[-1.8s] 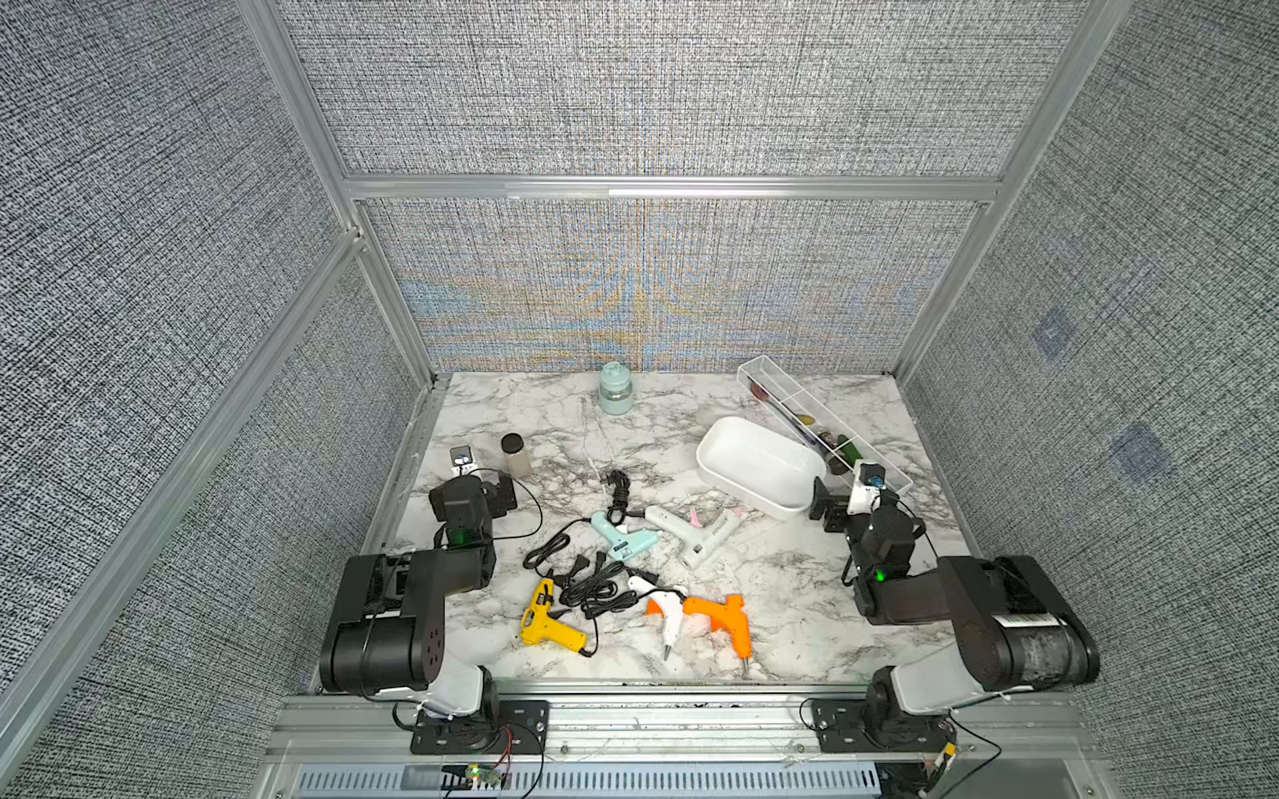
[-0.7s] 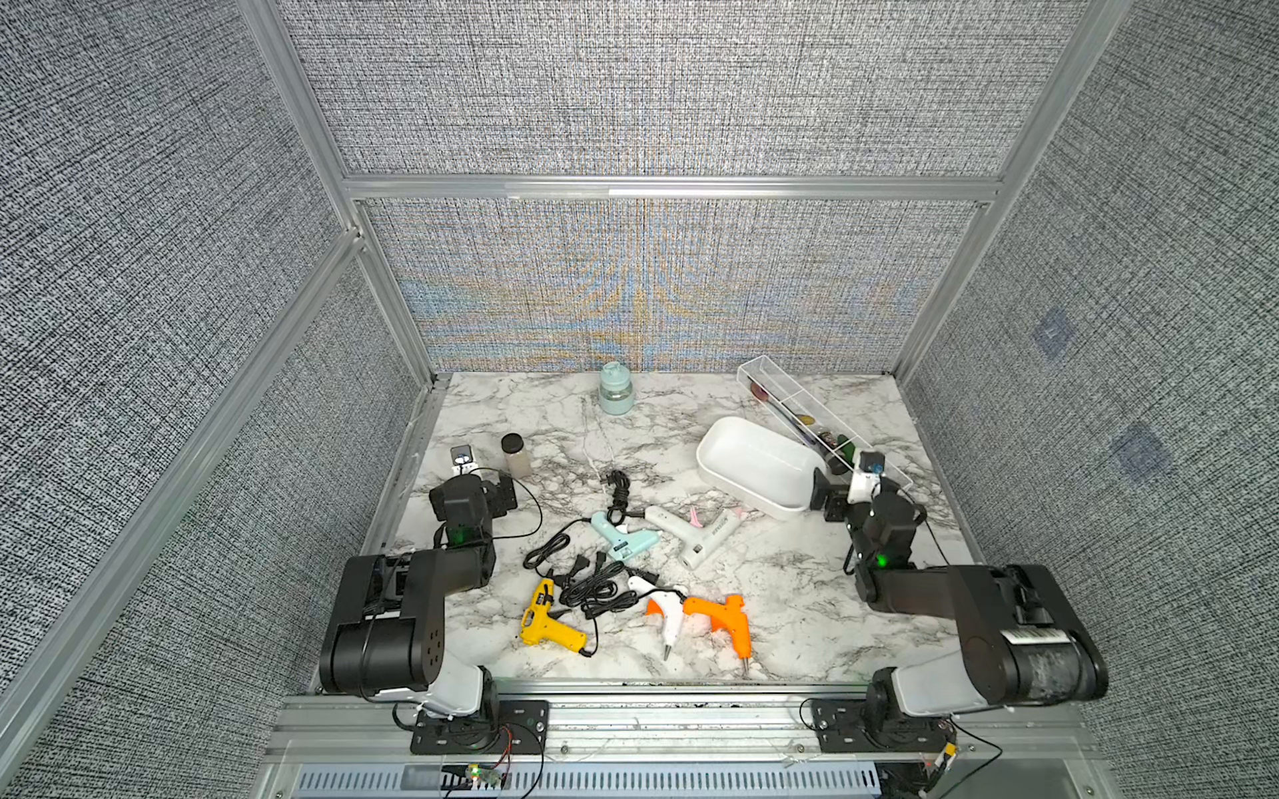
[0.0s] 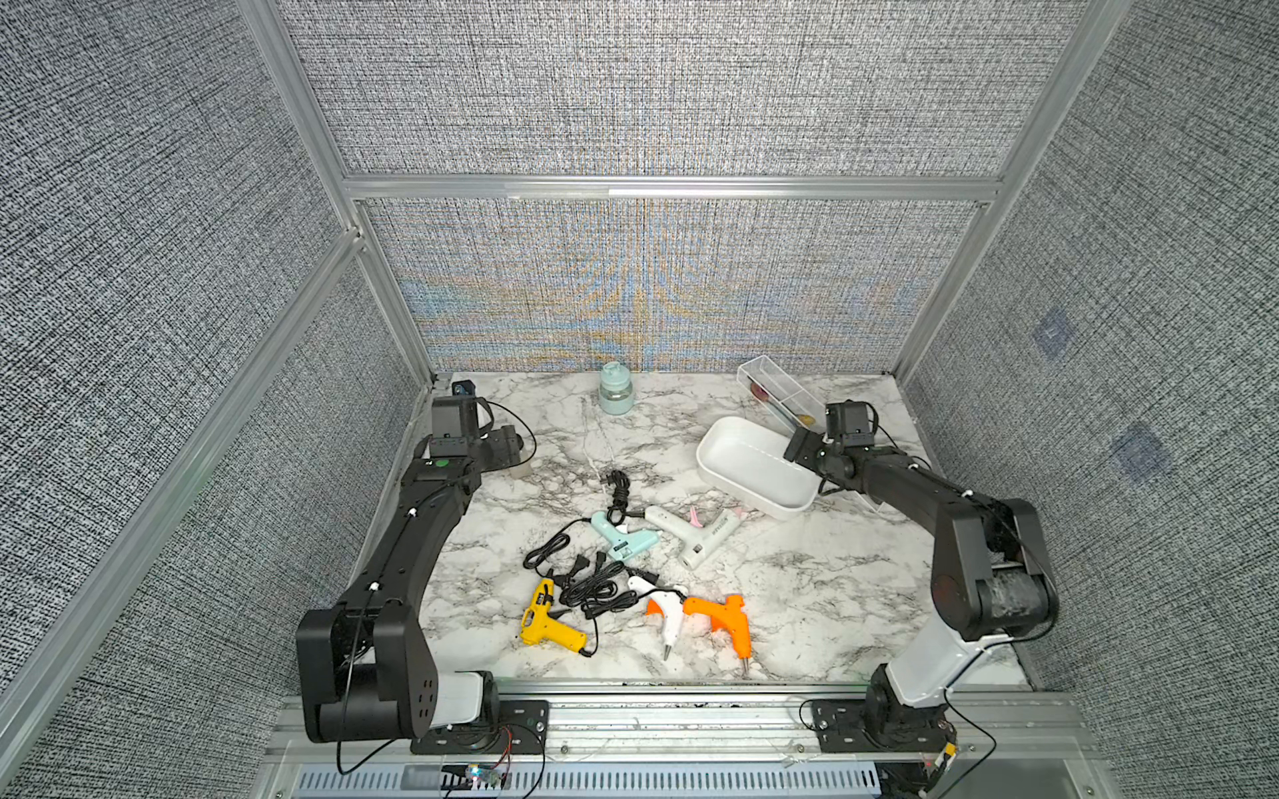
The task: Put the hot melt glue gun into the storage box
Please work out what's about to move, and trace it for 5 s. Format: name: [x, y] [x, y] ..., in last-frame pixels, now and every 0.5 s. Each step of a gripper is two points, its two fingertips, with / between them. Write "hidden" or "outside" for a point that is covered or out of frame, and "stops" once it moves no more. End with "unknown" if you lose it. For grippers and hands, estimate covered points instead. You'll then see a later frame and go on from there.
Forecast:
white storage box: [759, 465] [754, 464] [748, 462] [729, 451] [690, 450] stops
robot's left gripper: [466, 446]/[510, 439] [480, 452]/[508, 448] [486, 452]/[506, 449] [485, 448]/[504, 445] [483, 451]/[503, 449] [483, 453]/[508, 451] [497, 457]/[525, 456] stops
robot's right gripper: [790, 446]/[830, 466] [798, 473]/[814, 482] [809, 477]/[813, 479] [784, 431]/[788, 432] [736, 429]/[740, 429] [728, 429]/[742, 426] [729, 413]/[761, 414] [698, 509]/[728, 531] [697, 519]/[725, 545] [718, 529]/[742, 549] [719, 513]/[737, 526]

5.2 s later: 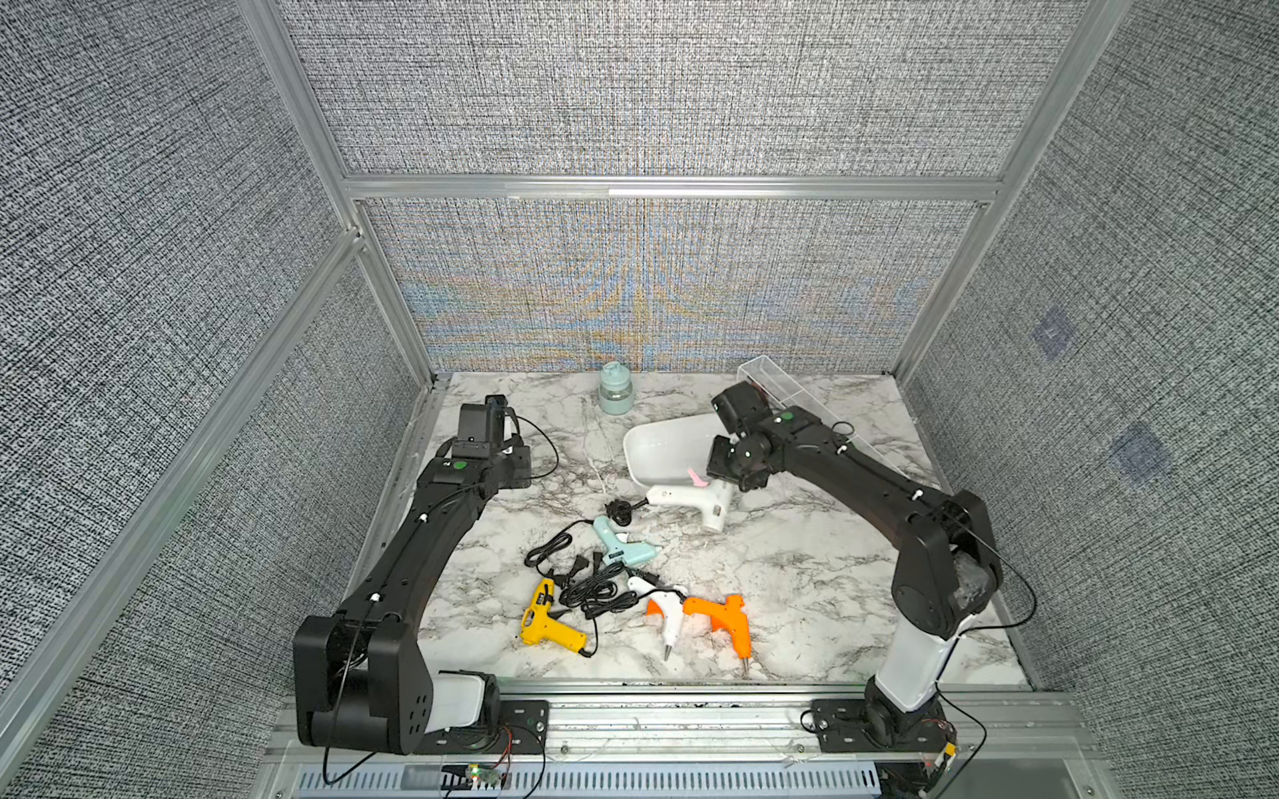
white glue gun with pink trigger: [697, 497] [716, 422] [723, 399] [710, 433] [696, 452] [686, 450] [681, 464] [679, 474] stops
robot's right gripper: [712, 470]/[733, 477] [721, 381]/[745, 377] [731, 355]/[755, 351] [715, 398]/[736, 393] [712, 421]/[733, 425] [705, 432]/[723, 442] [701, 447]/[718, 458] [699, 442]/[722, 455] [700, 429]/[735, 444] [704, 441]/[735, 451] [690, 444]/[725, 454]

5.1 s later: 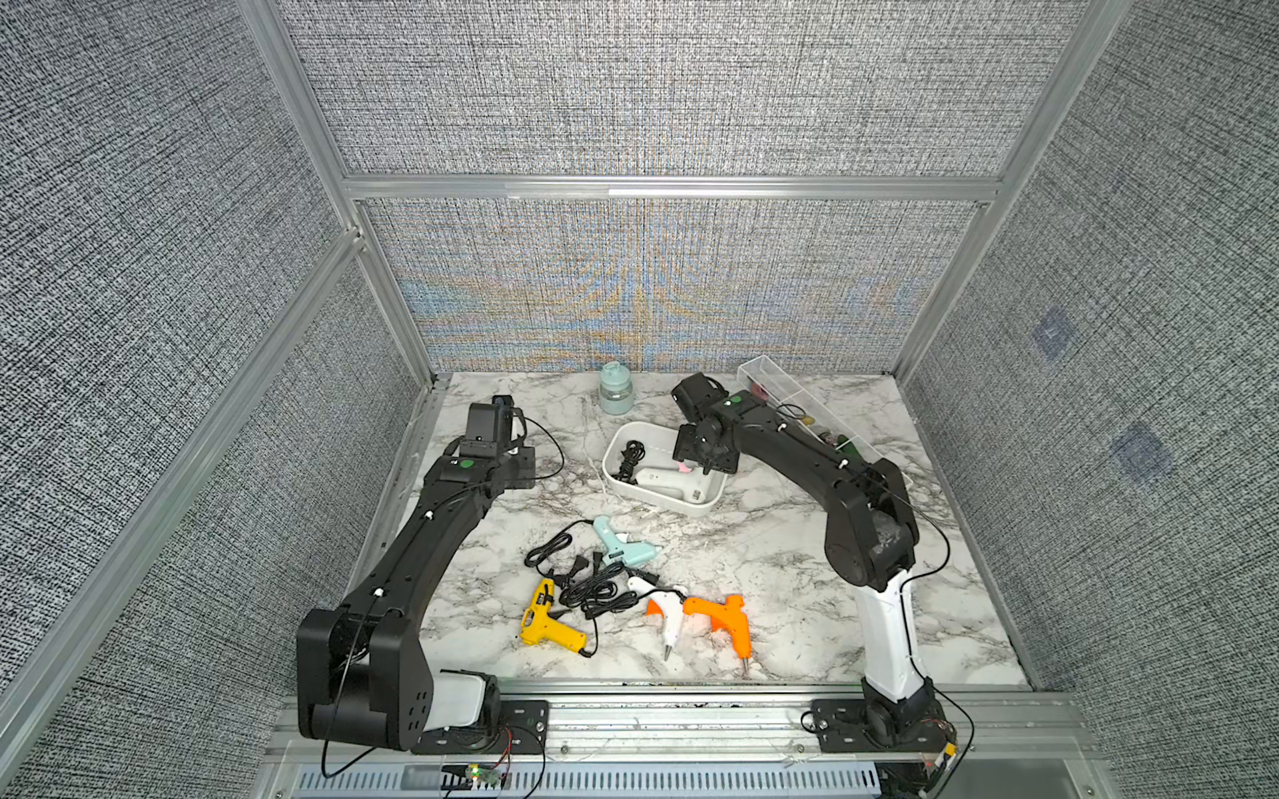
white glue gun with pink trigger: [681, 479] [681, 477] [681, 471] [681, 459] [702, 434] [762, 434] [807, 489] [787, 532] [792, 541] stops
yellow glue gun: [548, 621] [548, 621] [548, 621] [548, 621] [548, 621] [548, 621] [548, 621] [548, 621] [548, 621] [548, 616] [553, 577]
robot's left gripper: [500, 463]/[529, 463] [501, 463]/[529, 463] [501, 463]/[529, 463] [503, 463]/[531, 463] [502, 463]/[530, 463] [503, 463]/[531, 463] [505, 465]/[533, 465] [519, 470]/[547, 471] [544, 532]/[573, 526] [519, 606]/[555, 593] [532, 604]/[556, 597]
robot's right gripper: [686, 453]/[721, 462] [692, 462]/[717, 469] [695, 440]/[715, 446] [694, 452]/[713, 462] [716, 405]/[736, 415] [804, 391]/[828, 398] [830, 462]/[854, 469] [800, 514]/[822, 521] [788, 526]/[820, 536] [783, 503]/[829, 518] [784, 500]/[831, 515]

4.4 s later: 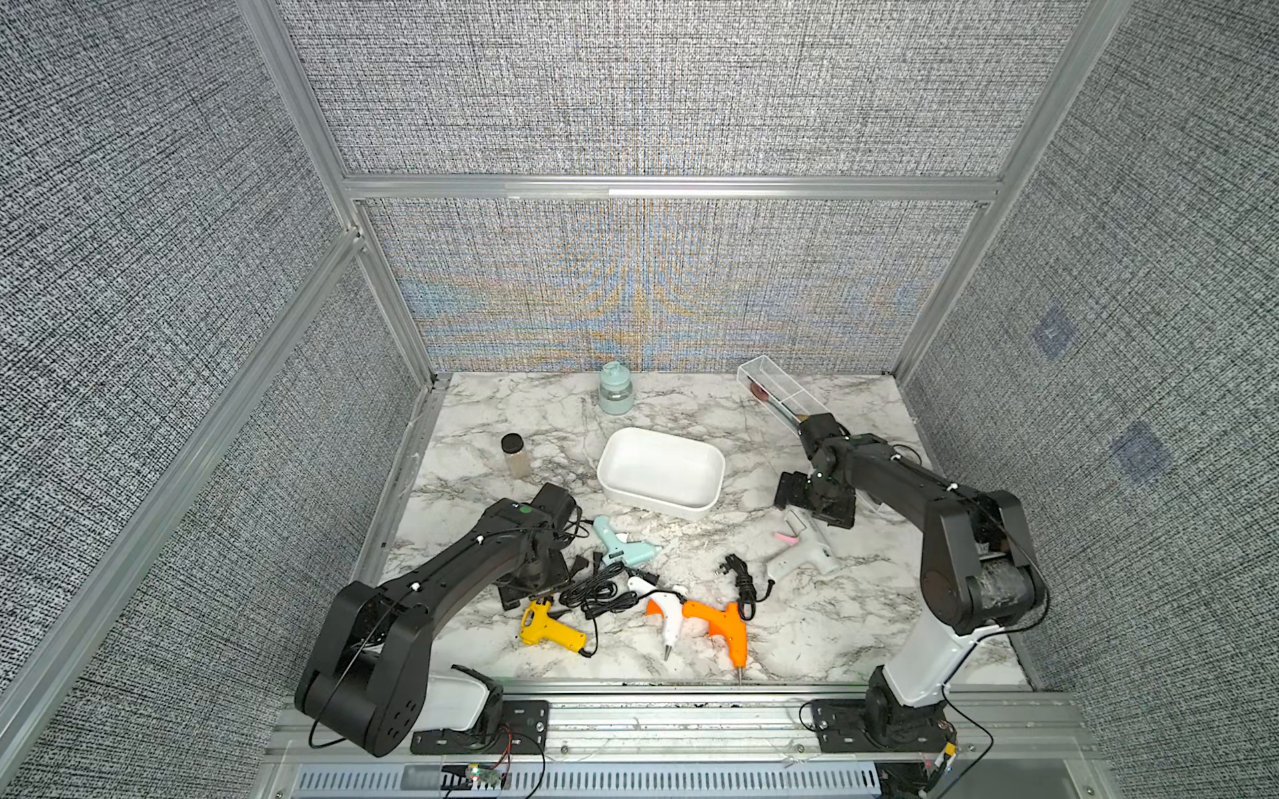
yellow glue gun: [548, 621] [552, 582] [557, 543] [562, 503] [604, 439] [626, 430] [633, 445] [632, 463] [631, 478] stops
robot's left gripper: [519, 602]/[556, 589] [529, 603]/[557, 595] [540, 564]/[560, 560] [544, 466]/[567, 465] [590, 392]/[611, 391] [613, 394]/[631, 395] [625, 419]/[642, 421] [633, 439]/[650, 441] [625, 453]/[641, 457] [610, 451]/[654, 463] [586, 408]/[637, 415]
robot's right gripper: [782, 508]/[829, 522] [784, 500]/[831, 515] [785, 494]/[832, 509] [783, 485]/[830, 501] [784, 482]/[831, 500] [785, 489]/[833, 506] [785, 490]/[832, 507] [784, 488]/[831, 506] [784, 490]/[831, 508] [785, 489]/[833, 507] [727, 525]/[776, 537]

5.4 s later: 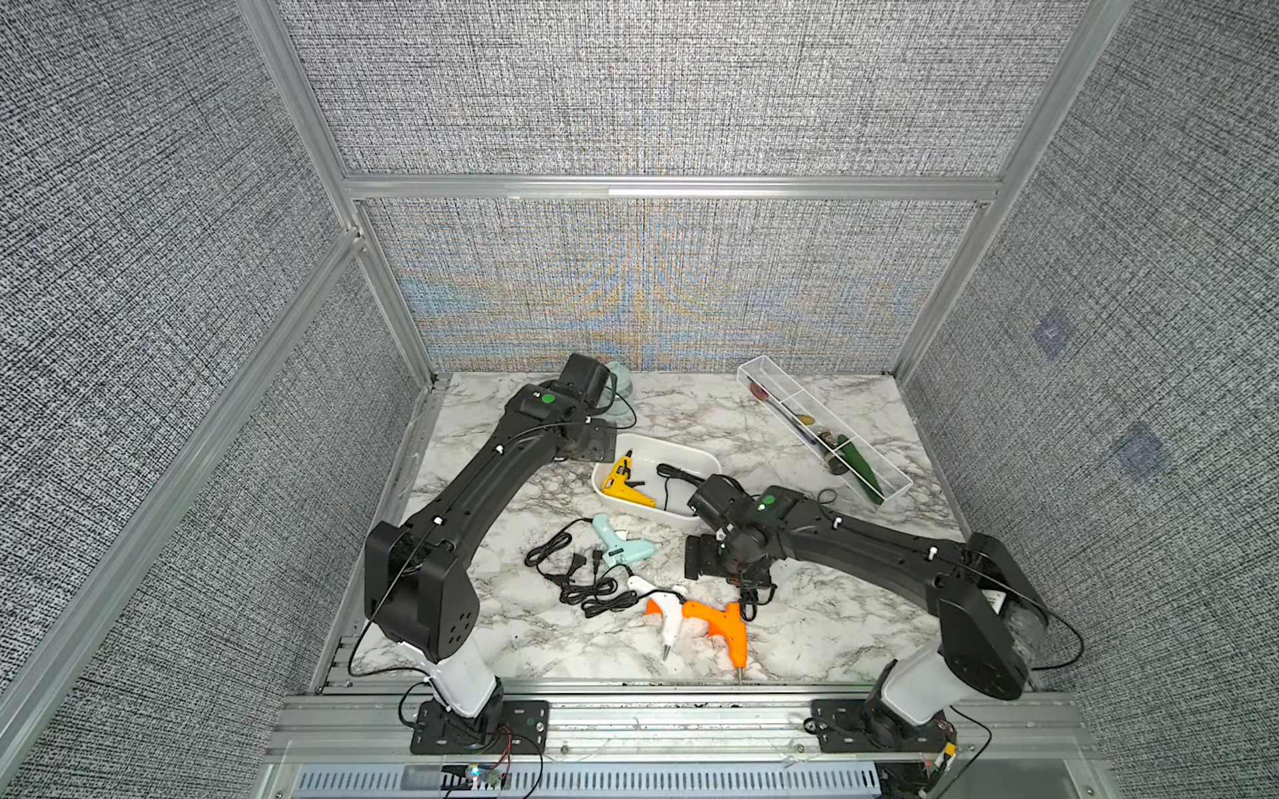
mint green glue gun: [624, 545] [624, 545] [623, 546] [621, 547] [621, 547] [617, 550] [608, 539] [610, 479] hidden hidden [677, 417]
robot's left gripper: [555, 444]/[604, 448] [578, 540]/[613, 539] [636, 537]/[672, 555] [632, 537]/[656, 570] [639, 541]/[658, 569] [628, 543]/[641, 562] [624, 538]/[634, 553] [623, 430]/[639, 444] [668, 373]/[686, 387] [705, 403]/[722, 416] [678, 387]/[694, 390]
robot's right gripper: [689, 573]/[739, 580] [701, 551]/[751, 559] [723, 546]/[772, 556] [736, 545]/[786, 557] [736, 543]/[786, 555] [736, 542]/[786, 554] [736, 539]/[786, 550] [736, 533]/[785, 544] [756, 526]/[805, 542] stops

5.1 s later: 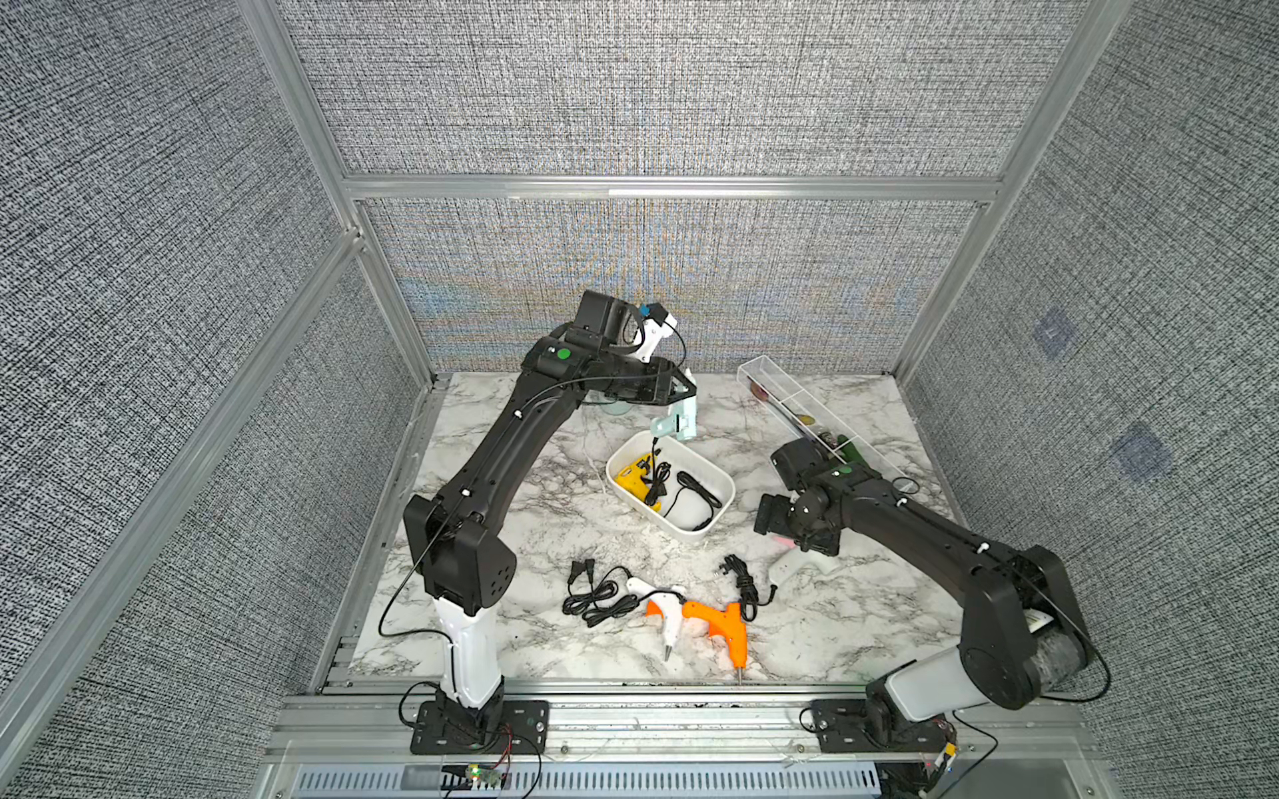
white storage box: [669, 481] [669, 481] [669, 483] [655, 492] [640, 502] [631, 504] [617, 505] stops
yellow glue gun: [637, 481] [637, 481] [637, 481] [623, 487] [608, 492] [600, 493] [587, 494] stops
mint green glue gun: [677, 417] [683, 443] [671, 459] [659, 479] [646, 499] [634, 494] [614, 485] [607, 494] stops
robot's left gripper: [680, 391]/[694, 391] [679, 421]/[686, 413] [667, 437]/[675, 430] [664, 463]/[673, 459] [654, 481]/[672, 481] [651, 480]/[663, 482] [619, 452]/[635, 449] [608, 482]/[624, 478] [602, 483]/[626, 474] [585, 449]/[631, 432] [547, 457]/[595, 442]
robot's right gripper: [762, 528]/[811, 544] [764, 526]/[812, 542] [765, 528]/[813, 544] [764, 528]/[812, 544] [763, 529]/[812, 545] [764, 531]/[813, 546] [765, 530]/[813, 546] [766, 531]/[815, 547] [766, 531]/[815, 547] [742, 538]/[791, 551] [706, 621]/[757, 628]

